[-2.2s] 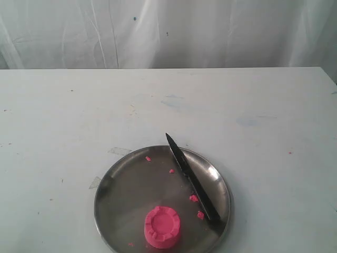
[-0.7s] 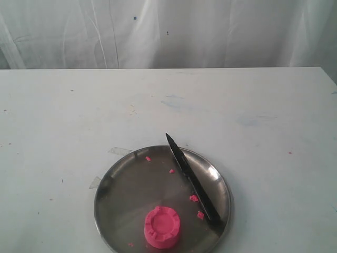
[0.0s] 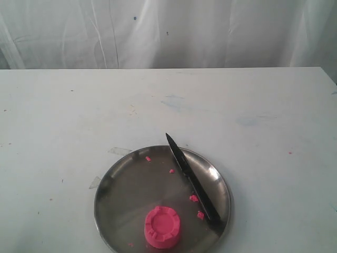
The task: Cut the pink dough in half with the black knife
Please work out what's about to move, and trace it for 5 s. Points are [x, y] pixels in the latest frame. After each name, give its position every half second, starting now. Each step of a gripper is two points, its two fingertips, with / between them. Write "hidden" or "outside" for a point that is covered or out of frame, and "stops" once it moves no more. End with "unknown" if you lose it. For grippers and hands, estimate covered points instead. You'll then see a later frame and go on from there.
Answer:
black knife: [193, 179] [193, 179] [193, 179] [193, 179] [193, 179] [193, 179] [190, 178] [193, 187] [207, 207] [216, 200] [215, 200]
robot's right gripper: outside outside outside [331, 135]/[331, 135] [228, 165]/[228, 165] [196, 184]/[209, 175] [192, 196]/[207, 187] [192, 192]/[200, 186] [225, 226]/[232, 218] [228, 219]/[236, 212] [227, 221]/[237, 211]

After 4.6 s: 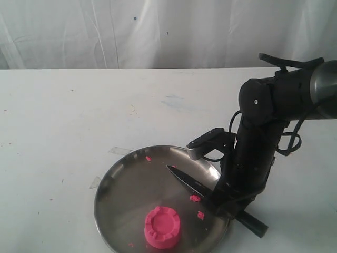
black knife: [216, 200] [215, 200] [215, 200] [215, 200] [215, 200] [215, 200] [215, 200] [215, 200] [215, 200] [215, 200] [213, 190]
robot's right gripper: [228, 219]/[236, 212] [226, 222]/[238, 210] [216, 198]/[230, 189] [188, 216]/[200, 204] [249, 154]/[263, 156] [243, 163]/[255, 165] [229, 186]/[249, 186] [223, 209]/[239, 212] [224, 225]/[239, 227] [227, 229]/[233, 230] [229, 228]/[233, 229]

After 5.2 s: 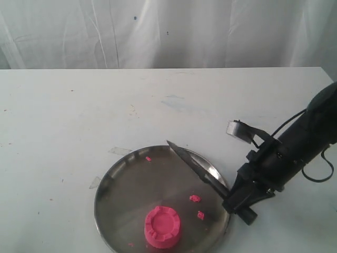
black knife: [211, 180] [186, 119] [217, 136] [212, 140] [203, 127] [192, 71] [217, 100] [213, 99] stops
pink dough: [162, 227] [162, 227] [162, 227] [162, 227] [162, 227] [162, 227] [162, 227] [162, 226] [163, 225] [166, 218] [170, 213]
robot's left gripper: outside outside outside outside outside [11, 74]/[13, 74] [145, 196]/[145, 198] [161, 248]/[162, 251] [154, 249]/[154, 252] [155, 235]/[155, 237] [179, 203]/[180, 206]
robot's right gripper: [223, 212]/[228, 212] [201, 158]/[207, 155] [224, 170]/[231, 168] [224, 181]/[231, 179] [203, 168]/[210, 167] [210, 106]/[216, 102] [230, 145]/[237, 140] [229, 136]/[236, 132] [229, 138]/[236, 134] stops

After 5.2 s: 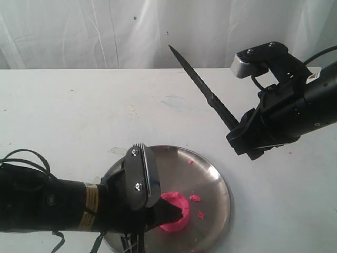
black knife: [213, 101] [214, 103] [214, 119] [207, 138] [195, 157] [185, 174] [184, 182] stops
pink dough: [172, 211] [172, 211] [166, 189] [164, 181] stops
robot's left gripper: [180, 218]/[181, 221] [177, 240]/[177, 242] [170, 200]/[171, 202] [157, 141]/[158, 143] [120, 122]/[121, 124] [134, 139]/[136, 140] [121, 139]/[122, 140] [140, 145]/[142, 146] [141, 145]/[142, 146] [140, 152]/[142, 153] [140, 152]/[142, 153]
robot's right gripper: [229, 141]/[236, 136] [229, 143]/[237, 139] [228, 152]/[235, 148] [220, 176]/[226, 171] [213, 200]/[219, 193] [209, 206]/[215, 199] [206, 214]/[212, 207] [206, 212]/[211, 206] [204, 207]/[210, 200] stops

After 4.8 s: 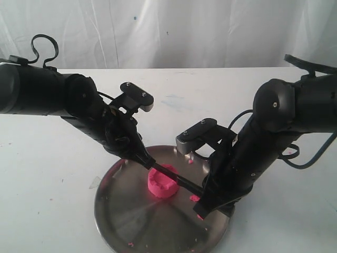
robot's left gripper: [140, 152]/[142, 153] [140, 152]/[142, 153] [139, 159]/[141, 160] [140, 158]/[141, 159] [140, 162]/[142, 163] [141, 158]/[142, 159] [142, 158]/[144, 158] [142, 161]/[144, 162] [143, 159]/[144, 160] [147, 157]/[148, 158] [148, 152]/[150, 153]
robot's right gripper: [204, 208]/[210, 202] [204, 209]/[210, 202] [205, 206]/[211, 200] [206, 206]/[211, 199] [206, 213]/[212, 206] [206, 213]/[212, 206] [206, 213]/[211, 206] [204, 217]/[210, 210] [203, 216]/[209, 210] [202, 213]/[208, 207] [202, 213]/[208, 207]

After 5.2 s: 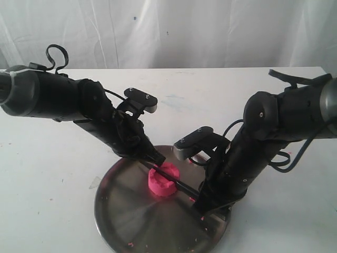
black knife: [181, 185] [180, 184] [181, 184] [181, 186] [181, 187] [181, 188] [181, 188] [181, 188] [181, 188] [181, 188] [168, 196]
robot's left gripper: [148, 155]/[150, 156] [149, 156]/[150, 157] [149, 160]/[150, 160] [149, 161]/[150, 161] [148, 161]/[150, 162] [149, 161]/[150, 162] [148, 165]/[149, 166] [147, 161]/[148, 162] [105, 110]/[107, 111] [48, 100]/[50, 100] [48, 96]/[50, 96]
robot's right gripper: [202, 213]/[208, 207] [200, 210]/[206, 204] [201, 210]/[207, 204] [203, 213]/[209, 207] [202, 218]/[208, 213] [201, 219]/[208, 213] [201, 219]/[208, 213] [201, 219]/[208, 213] [201, 219]/[208, 213] [200, 219]/[206, 214] [190, 229]/[196, 222]

